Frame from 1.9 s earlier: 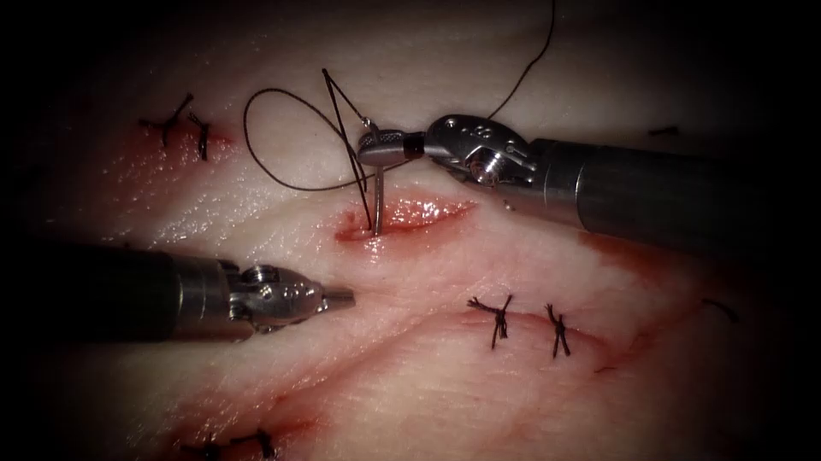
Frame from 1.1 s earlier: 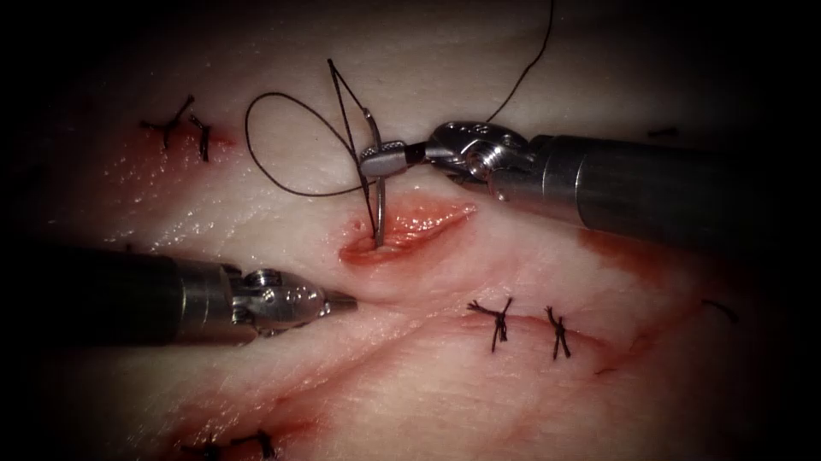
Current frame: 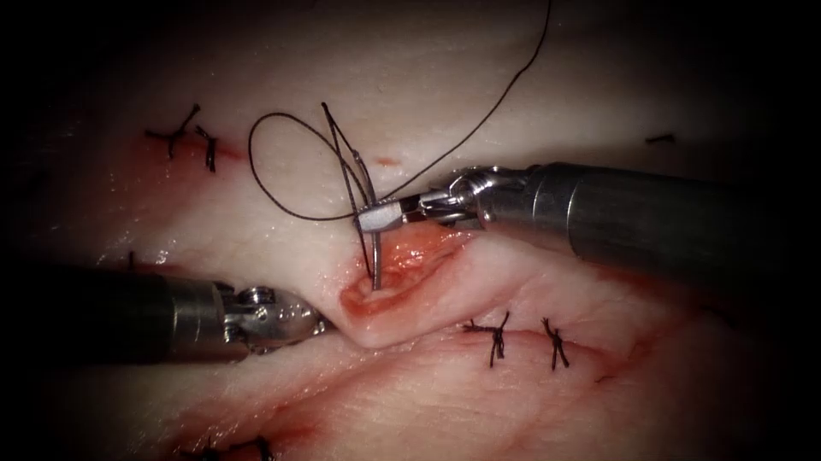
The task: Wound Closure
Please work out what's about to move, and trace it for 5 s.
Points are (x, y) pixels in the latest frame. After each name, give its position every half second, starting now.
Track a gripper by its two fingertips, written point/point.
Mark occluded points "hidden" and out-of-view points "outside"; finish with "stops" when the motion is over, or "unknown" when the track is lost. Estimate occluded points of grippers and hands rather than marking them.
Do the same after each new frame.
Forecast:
curved suture needle: (373, 230) (367, 252) (366, 271) (362, 288) (359, 298) (357, 308) (357, 304) (359, 278) (360, 251) (361, 236) (362, 229)
black suture thread: (359, 161) (359, 173) (364, 179) (364, 187) (364, 192) (363, 197) (365, 192) (370, 170) (375, 147) (377, 138) (377, 138)
left gripper: (343, 324)/(344, 332) (337, 334)/(339, 342) (332, 341)/(333, 348) (331, 346)/(332, 353) (329, 350)/(330, 357) (327, 354)/(328, 361) (330, 347)/(331, 355) (339, 324)/(341, 333) (349, 301)/(350, 311) (355, 284)/(360, 306) (357, 271)/(370, 313)
right gripper: (355, 223)/(357, 213) (350, 248)/(350, 238) (348, 268)/(348, 259) (341, 283)/(341, 275) (340, 292)/(340, 283) (338, 301)/(338, 293) (346, 285)/(348, 276) (369, 229)/(373, 218) (391, 173)/(399, 160) (409, 147)/(418, 131) (424, 140)/(433, 121)

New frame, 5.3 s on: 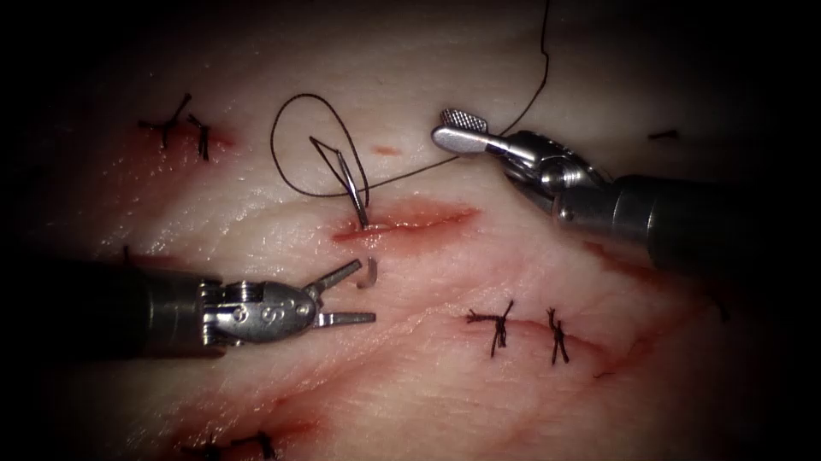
curved suture needle: (363, 224) (365, 225) (372, 230) (348, 271) (324, 311) (281, 327) (210, 304) (177, 282) (164, 258) (159, 233) (121, 184)
black suture thread: (377, 138) (378, 139) (381, 141) (388, 143) (395, 146) (401, 150) (405, 156) (405, 159) (398, 163) (388, 167) (352, 212)
left gripper: (359, 264)/(376, 318) (372, 254)/(388, 299) (386, 260)/(393, 280) (361, 291)/(364, 314) (336, 322)/(335, 347) (289, 331)/(286, 360) (211, 308)/(207, 343) (166, 288)/(163, 322) (149, 264)/(148, 297) (146, 237)/(147, 269) (115, 191)/(119, 217)
right gripper: (432, 136)/(443, 115) (425, 135)/(432, 119) (419, 132)/(422, 127) (408, 192)/(407, 165) (396, 252)/(392, 203) (381, 286)/(378, 234) (363, 279)/(363, 256) (363, 291)/(367, 251) (366, 295)/(370, 257) (366, 291)/(368, 273) (299, 382)/(301, 373)

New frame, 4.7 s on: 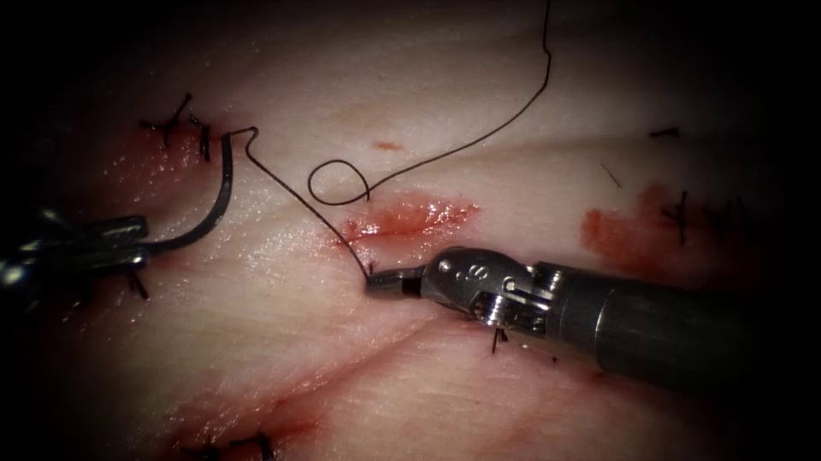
curved suture needle: (156, 223) (97, 158) (45, 128) hidden hidden (39, 134) (79, 135) (129, 135) (169, 136) stops
black suture thread: (384, 169) (331, 241) (349, 191) (331, 179) (327, 180) (323, 183) (299, 210) (270, 243) (246, 269) stops
left gripper: (145, 227)/(146, 257) (95, 166)/(100, 191) (26, 137)/(31, 156) outside outside (15, 141)/(22, 161) (69, 146)/(77, 166) (135, 152)/(145, 171) (189, 158)/(200, 176) stops
right gripper: (366, 289)/(367, 279) (255, 444)/(258, 435) (275, 376)/(293, 307) (337, 336)/(357, 267) (340, 280)/(356, 232) (346, 285)/(351, 269) (333, 329)/(339, 299) (315, 379)/(324, 321) (311, 400)/(322, 323) (364, 305)/(369, 243) (348, 298)/(353, 239)

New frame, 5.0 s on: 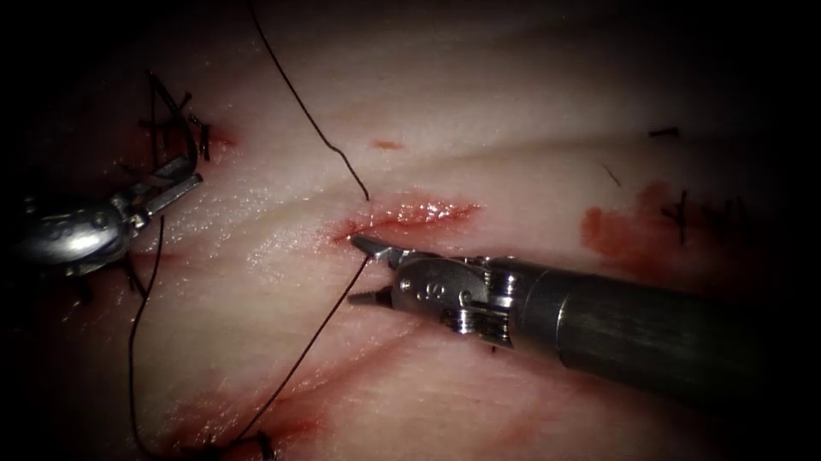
curved suture needle: (171, 137) (172, 138) (173, 139) (174, 140) (174, 140) (177, 141) (178, 141) (184, 137) (199, 127) (258, 106) (274, 134)
black suture thread: (246, 269) (271, 269) (266, 289) (260, 309) (262, 309) (263, 309) (264, 309) (265, 306) (267, 301) (257, 278) (253, 273)
left gripper: (190, 159)/(200, 178) (191, 160)/(203, 179) (192, 161)/(204, 181) (194, 163)/(205, 182) (194, 163)/(205, 182) (198, 164)/(208, 183) (198, 165)/(209, 184) (205, 159)/(215, 178) (221, 143)/(231, 163) (239, 58)/(287, 133) (181, 80)/(223, 168)
right gripper: (348, 298)/(353, 239) (357, 295)/(358, 286) (335, 378)/(335, 354) (314, 459)/(313, 423) (466, 388)/(478, 310) (393, 214)/(423, 169) (365, 171)/(392, 141) (345, 143)/(372, 118) (336, 138)/(369, 102) (375, 136)/(408, 98) (388, 147)/(422, 108)

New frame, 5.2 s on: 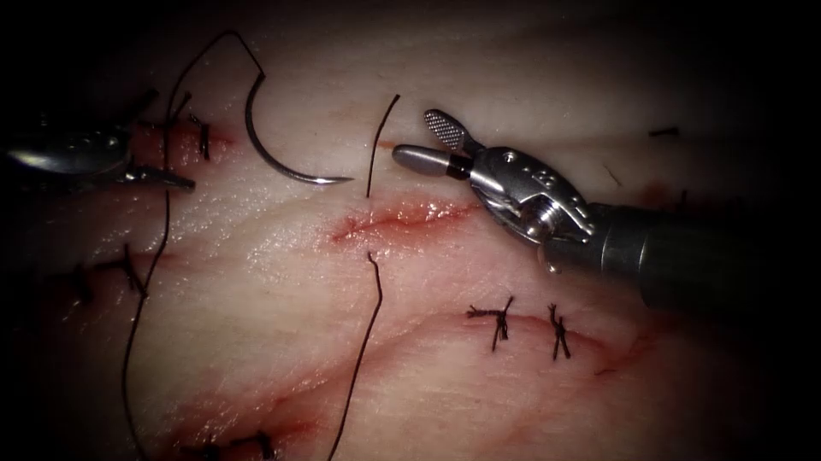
curved suture needle: (280, 146) (280, 146) (280, 146) (280, 146) (279, 148) (273, 152) (266, 158) (266, 158) (266, 158) (263, 160) (259, 165)
black suture thread: (251, 271) (251, 271) (251, 271) (251, 271) (252, 269) (263, 269) (277, 271) (283, 268) (300, 249) (351, 220) (373, 208)
left gripper: (155, 92)/(194, 184) (165, 179)/(149, 260) (186, 213)/(156, 272) (192, 214)/(180, 238) (198, 182)/(196, 189) (246, 120)/(246, 131) (310, 70)/(312, 86) (328, 80)/(330, 96) (326, 96)/(328, 112) (314, 130)/(317, 145) (303, 155)/(306, 170)
right gripper: (393, 152)/(427, 113) (391, 154)/(424, 115) (388, 156)/(422, 116) (385, 158)/(418, 117) (384, 160)/(417, 119) (331, 196)/(351, 168) (240, 253)/(242, 243) (139, 290)/(142, 278) (105, 262)/(108, 247) (209, 115)/(218, 101) (291, 91)/(312, 67)

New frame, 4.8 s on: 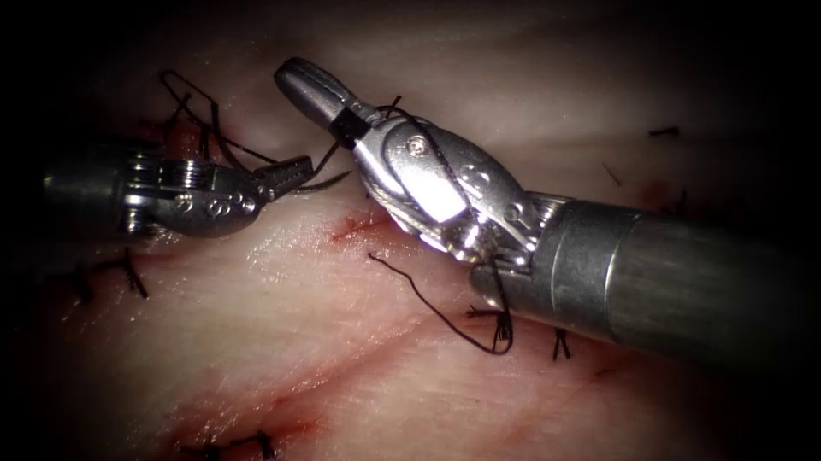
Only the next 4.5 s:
curved suture needle: (259, 164) (258, 167) (257, 170) (257, 170) (257, 170) (257, 170) (257, 173) (251, 188) stops
black suture thread: (371, 209) (376, 206) (381, 204) (378, 199) (366, 200) (344, 186) (337, 187) (317, 213) (326, 196) (340, 187)
left gripper: (309, 159)/(313, 173) (292, 149)/(296, 165) (276, 138)/(280, 156) (318, 92)/(321, 111) (334, 131)/(336, 149) (330, 192)/(332, 209) (323, 241)/(325, 259) (301, 277)/(303, 297) (296, 247)/(298, 269) (304, 220)/(305, 241)
right gripper: (277, 76)/(290, 60) (312, 113)/(344, 76) (348, 151)/(399, 92) (312, 241)/(336, 175) (290, 271)/(286, 198) (280, 213)/(287, 140) (340, 146)/(373, 93) (366, 181)/(396, 136) (340, 154)/(375, 117) (358, 163)/(393, 125)

